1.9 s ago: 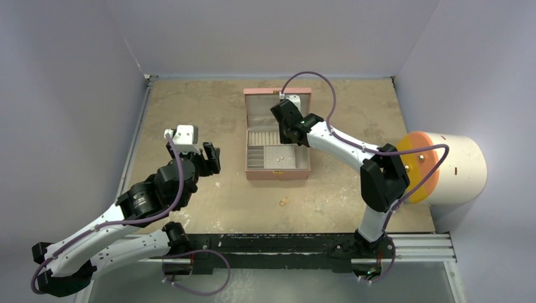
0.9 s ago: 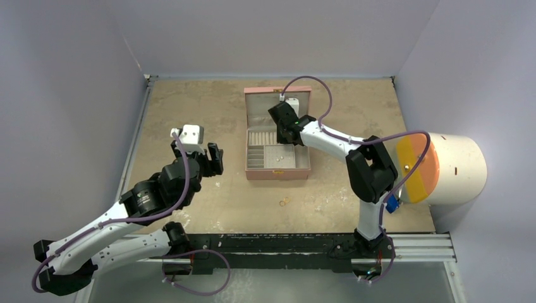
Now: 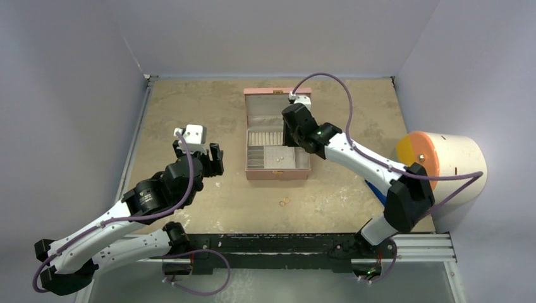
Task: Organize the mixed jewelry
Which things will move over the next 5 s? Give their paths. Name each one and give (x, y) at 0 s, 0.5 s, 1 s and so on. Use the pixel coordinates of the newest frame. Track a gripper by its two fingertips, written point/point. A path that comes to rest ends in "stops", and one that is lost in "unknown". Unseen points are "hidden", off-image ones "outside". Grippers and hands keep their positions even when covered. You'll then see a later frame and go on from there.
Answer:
gold ring: (282, 203) (282, 203) hidden hidden hidden hidden hidden hidden hidden hidden (257, 190)
robot's left gripper: (201, 149)/(221, 151) (201, 149)/(221, 151) (202, 149)/(222, 151) (203, 149)/(223, 151) (203, 149)/(223, 151) (203, 149)/(223, 151) (203, 149)/(223, 151) (203, 149)/(223, 151) (203, 149)/(223, 151) (205, 149)/(224, 152) (220, 157)/(237, 162)
robot's right gripper: (284, 138)/(290, 138) (278, 179)/(283, 178) (276, 200)/(280, 199) (278, 203)/(281, 203) (280, 204)/(282, 203) (280, 198)/(282, 198) (280, 199)/(283, 199) (280, 199)/(281, 199) (278, 199)/(278, 199) (265, 191)/(265, 191) (257, 193)/(257, 193)

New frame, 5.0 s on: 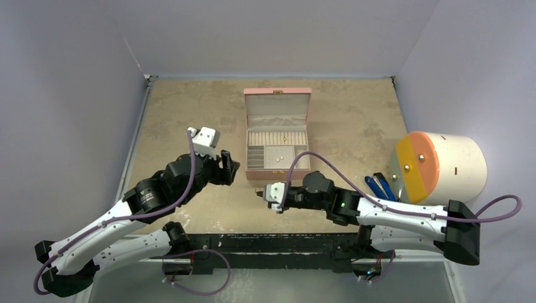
gold ring: (257, 190) (257, 195) (259, 195) (259, 196) (259, 196) (259, 196) (253, 189) (242, 173) (243, 165) (248, 163) (251, 162)
robot's left gripper: (221, 158)/(238, 163) (246, 175)/(257, 182) (257, 188)/(263, 192) (259, 189)/(262, 192) (260, 190)/(262, 191) (260, 192)/(260, 192) (255, 187)/(256, 188) (241, 169)/(242, 169) (241, 161)/(241, 161) (245, 159)/(246, 160) (248, 160)/(249, 161)
robot's right gripper: (256, 194)/(256, 194) (258, 199)/(258, 199) (260, 197)/(260, 197) (260, 199)/(260, 199) (260, 199)/(260, 199) (260, 199)/(260, 199) (262, 198)/(260, 196) (266, 178)/(269, 166) (262, 170)/(267, 162) (257, 168)/(258, 161) (257, 163)/(255, 156)

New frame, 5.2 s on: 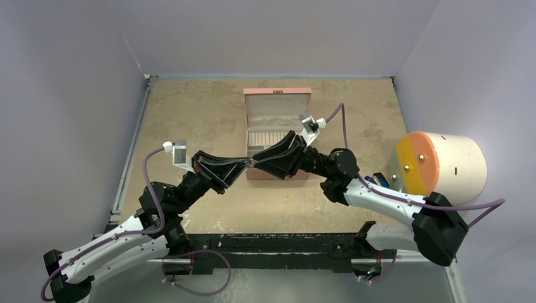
gold ring: (252, 162) (253, 160) (253, 159) (253, 159) (255, 153) (259, 144) hidden hidden hidden hidden hidden
robot's left gripper: (250, 159)/(250, 159) (252, 158)/(252, 158) (252, 157)/(252, 158) (251, 156)/(251, 157) (251, 156)/(251, 157) (232, 144)/(241, 149) (203, 142)/(218, 145) (200, 147)/(216, 150) stops
robot's right gripper: (255, 163)/(253, 156) (256, 162)/(255, 157) (256, 162)/(254, 157) (255, 160)/(254, 158) (255, 159)/(255, 158) (260, 143)/(260, 143) (278, 135)/(278, 135) (281, 136)/(281, 136) (283, 139)/(283, 139) (281, 136)/(281, 136) (279, 137)/(279, 137)

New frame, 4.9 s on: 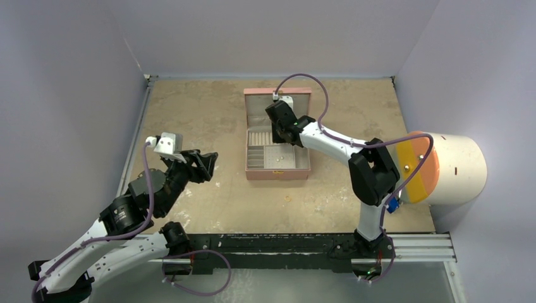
robot's right gripper: (279, 137)/(279, 137) (278, 138)/(278, 138) (277, 138)/(279, 138) (278, 131)/(282, 131) (275, 160)/(279, 159) (285, 192)/(289, 191) (288, 193)/(292, 193) stops

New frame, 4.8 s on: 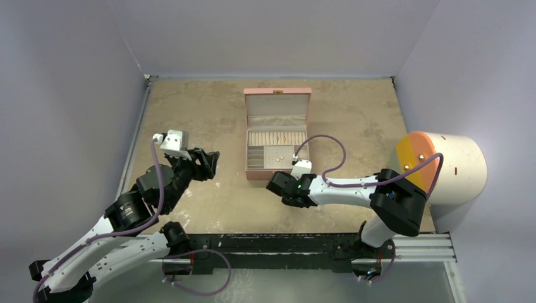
small gold ring: hidden hidden hidden (281, 184) (277, 180) (273, 177) (272, 177) (272, 177) (271, 178) (268, 180) (266, 183)
robot's left gripper: (202, 149)/(218, 151) (202, 149)/(218, 151) (204, 150)/(220, 153) (228, 166)/(242, 169) (250, 175)/(260, 177) (265, 178)/(272, 178) (269, 178)/(273, 178) (271, 179)/(272, 179) (271, 179)/(272, 179) (267, 178)/(268, 178) (264, 182)/(265, 182)
robot's right gripper: (290, 197)/(292, 198) (291, 197)/(291, 197) (290, 199)/(290, 199) (285, 190)/(285, 190) (279, 178)/(279, 178) (275, 176)/(275, 176) (275, 175)/(275, 175) (275, 176)/(275, 176) (275, 178)/(277, 177) (274, 180)/(281, 176) (274, 174)/(279, 168)

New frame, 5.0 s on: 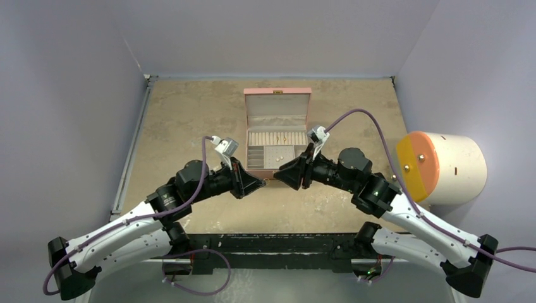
small gold ring: (266, 183) (268, 183) (269, 182) (269, 182) (271, 174) hidden hidden hidden hidden hidden hidden
robot's left gripper: (264, 182)/(265, 182) (267, 183)/(267, 183) (267, 182)/(267, 182) (267, 181)/(267, 182) (258, 171)/(263, 181) (222, 149)/(237, 156) (210, 149)/(227, 154) stops
robot's right gripper: (274, 174)/(278, 168) (270, 182)/(272, 174) (270, 181)/(271, 175) (270, 179)/(270, 179) (273, 176)/(273, 176) (280, 148)/(280, 148) (282, 139)/(282, 139) (274, 134)/(274, 134) (274, 133)/(274, 133) (274, 137)/(274, 137) (272, 138)/(272, 138)

